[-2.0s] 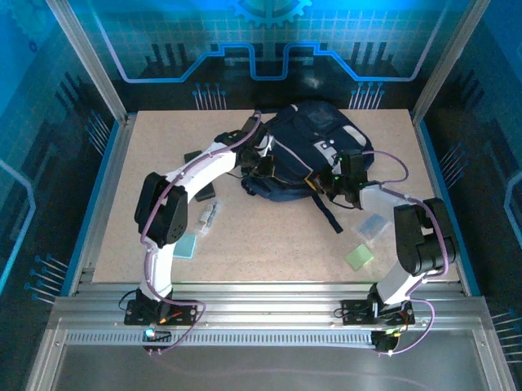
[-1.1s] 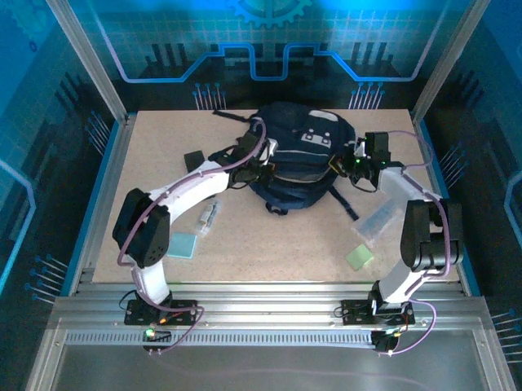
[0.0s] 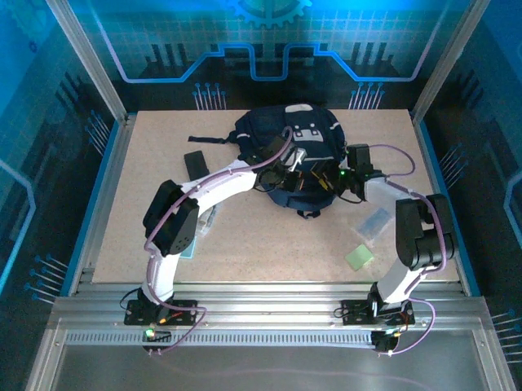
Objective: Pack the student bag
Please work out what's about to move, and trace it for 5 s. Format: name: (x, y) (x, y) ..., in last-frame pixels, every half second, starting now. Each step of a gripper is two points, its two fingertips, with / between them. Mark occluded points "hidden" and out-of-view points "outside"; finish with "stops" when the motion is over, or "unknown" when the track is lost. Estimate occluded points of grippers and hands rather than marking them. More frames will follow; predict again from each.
clear plastic pencil case: (380, 220) (380, 220) (380, 220) (380, 220) (380, 220) (380, 220) (380, 220) (380, 220) (380, 220) (380, 216) (380, 203)
robot's left gripper: (299, 185)/(299, 185) (300, 188)/(300, 188) (299, 187)/(299, 187) (272, 185)/(272, 185) (253, 157)/(253, 157) (238, 147)/(252, 149) (230, 145)/(257, 146) (249, 159)/(272, 157) (253, 158)/(276, 156) (254, 159)/(277, 160) (270, 152)/(292, 162)
robot's right gripper: (313, 171)/(320, 180) (313, 175)/(321, 189) (311, 181)/(311, 181) (318, 179)/(318, 179) (316, 175)/(317, 176) (315, 172)/(315, 172) (328, 161)/(350, 176) (376, 197)/(400, 214) (374, 200)/(396, 216) (385, 204)/(389, 206) (387, 190)/(387, 190)

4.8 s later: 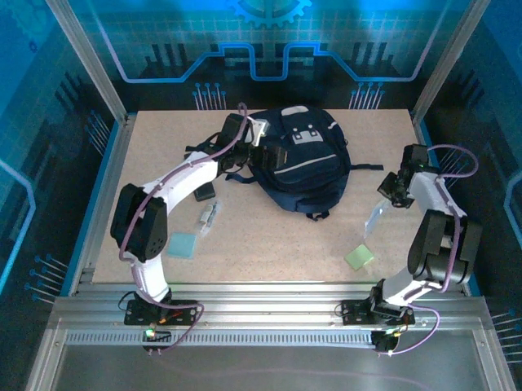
clear plastic pencil case: (380, 209) (380, 195) (376, 196) (367, 190) (343, 169) (303, 155) hidden hidden hidden hidden hidden
robot's left gripper: (260, 152)/(282, 157) (289, 162)/(306, 177) (290, 170)/(303, 183) (296, 169)/(296, 170) (289, 132)/(290, 132) (294, 128)/(294, 128) (296, 127)/(296, 127) (300, 127)/(301, 127) (266, 143)/(288, 140) (198, 165)/(225, 160) (184, 178)/(210, 172)
robot's right gripper: (388, 196)/(388, 196) (386, 186)/(386, 186) (380, 189)/(380, 189) (378, 185)/(378, 185) (353, 158)/(353, 158) (309, 143)/(309, 143) (293, 136)/(294, 138) (327, 135)/(335, 151) (333, 158)/(355, 173) (316, 174)/(340, 184) (311, 177)/(336, 187)

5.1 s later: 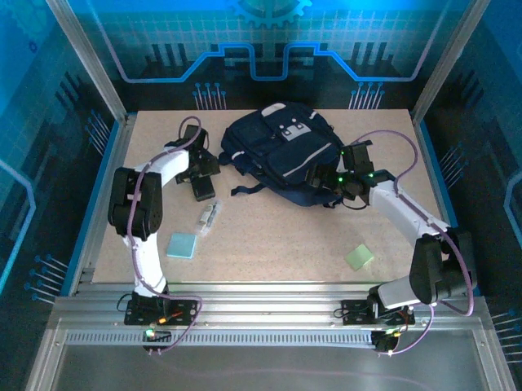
flat black rectangular case: (199, 176) (214, 163) (230, 151) (250, 143) (261, 148) (277, 151) (341, 161) (373, 176) (370, 174) (359, 170) (334, 161)
robot's left gripper: (186, 177)/(211, 171) (192, 178)/(212, 172) (197, 165)/(212, 159) (242, 146)/(254, 137) (256, 153)/(267, 143) (255, 145)/(276, 133) (272, 142)/(289, 145) (301, 167)/(313, 177) (301, 176)/(303, 178) (298, 155)/(298, 155) (294, 138)/(295, 138)
robot's right gripper: (311, 178)/(336, 187) (310, 179)/(334, 189) (296, 174)/(319, 181) (268, 166)/(285, 170) (266, 163)/(274, 166) (275, 163)/(280, 164) (346, 172)/(351, 175) (369, 187)/(373, 192) (368, 186)/(373, 190) (369, 185)/(373, 189) (328, 177)/(331, 181)

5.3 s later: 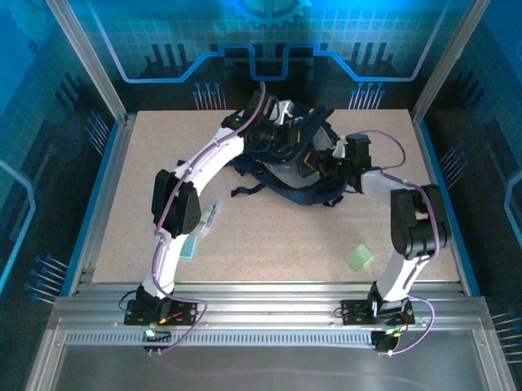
flat black rectangular case: (306, 152) (292, 151) (292, 152) hidden hidden hidden hidden hidden hidden hidden hidden
robot's left gripper: (297, 138)/(297, 138) (300, 137)/(300, 137) (302, 135)/(304, 134) (264, 140)/(280, 133) (235, 157)/(250, 146) (242, 152)/(242, 152) (248, 149)/(248, 149) (255, 154)/(255, 154) (258, 158)/(258, 158) (259, 158)/(259, 158) (258, 151)/(258, 151)
robot's right gripper: (305, 160)/(308, 164) (285, 152)/(288, 156) (330, 148)/(344, 156) (317, 163)/(334, 167) (300, 171)/(317, 174) (280, 179)/(297, 182) (270, 181)/(286, 186) (266, 173)/(285, 177) (284, 179)/(287, 179) (289, 181)/(289, 181) (296, 177)/(296, 177)

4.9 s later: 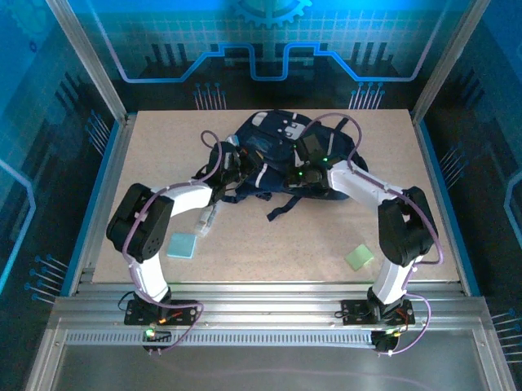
navy blue backpack: (297, 156) (290, 153) (285, 155) (281, 156) (280, 157) (279, 159) (284, 160) (295, 158) stops
robot's left gripper: (258, 155)/(258, 155) (246, 146)/(246, 146) (236, 134)/(244, 125) (244, 161)/(253, 147) (264, 166)/(264, 166) (260, 170)/(261, 169) (260, 156)/(262, 154) (234, 156)/(244, 142) (251, 180)/(259, 171) (255, 182)/(256, 181) (250, 179)/(252, 178)
robot's right gripper: (293, 179)/(293, 179) (319, 189)/(319, 189) (308, 185)/(308, 185) (280, 182)/(280, 182) (276, 187)/(276, 187) (317, 189)/(317, 189) (317, 188)/(317, 188) (266, 186)/(266, 186) (263, 186)/(263, 186) (281, 200)/(281, 200) (322, 183)/(322, 183)

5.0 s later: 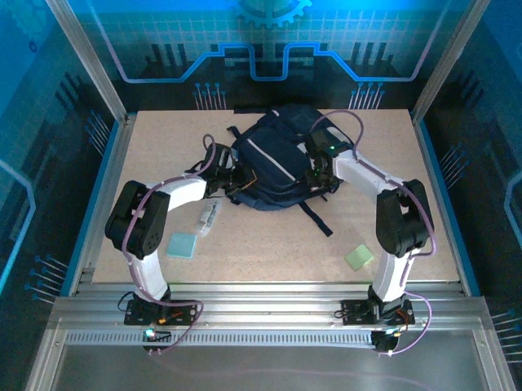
navy blue backpack: (294, 156) (307, 160) (308, 164) (310, 164) (312, 163) stops
robot's left gripper: (250, 179)/(252, 178) (233, 170)/(235, 169) (237, 167)/(244, 162) (259, 190)/(268, 186) (259, 194)/(269, 189) (259, 192)/(268, 187) (258, 192)/(267, 187) (257, 188)/(266, 182) (254, 183)/(264, 177) (256, 178)/(269, 176) (270, 190)/(283, 187)
robot's right gripper: (322, 184)/(322, 184) (351, 173)/(351, 173) (338, 173)/(360, 170) (317, 173)/(342, 175) (311, 176)/(335, 181) (308, 184)/(332, 188) (309, 178)/(333, 181) (289, 189)/(313, 194) (303, 179)/(325, 183) (324, 171)/(334, 174) (319, 163)/(336, 170)

